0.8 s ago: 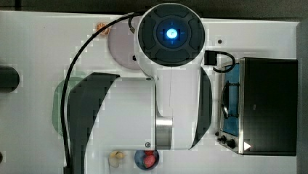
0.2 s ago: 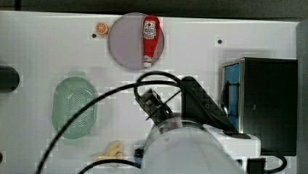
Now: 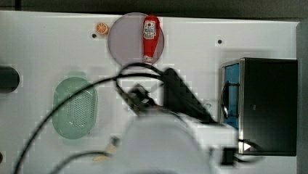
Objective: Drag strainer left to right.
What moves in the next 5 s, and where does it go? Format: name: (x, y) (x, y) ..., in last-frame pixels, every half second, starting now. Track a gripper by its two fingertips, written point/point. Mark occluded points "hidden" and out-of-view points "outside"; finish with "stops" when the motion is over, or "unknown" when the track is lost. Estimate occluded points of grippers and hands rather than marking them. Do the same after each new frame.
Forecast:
green oval strainer: (75, 108) (75, 108) (75, 108) (75, 108) (75, 108) (77, 107) (81, 106) (88, 105) (103, 104) (122, 105) (141, 105)
gripper: (168, 129)/(142, 97) (87, 116)/(71, 92) (54, 130)/(45, 106) (50, 116)/(46, 94) (87, 118)/(88, 99) (85, 116)/(87, 97) (86, 113)/(88, 94) (101, 115)/(103, 96) (114, 112)/(116, 93) (134, 113)/(136, 94) (156, 113)/(158, 94)

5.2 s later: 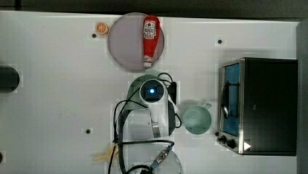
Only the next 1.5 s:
green oval strainer: (148, 105) (155, 107) (158, 109) (158, 109)
gripper: (159, 113)/(160, 93) (167, 114)/(169, 95) (165, 115)/(162, 95) (156, 114)/(143, 86)

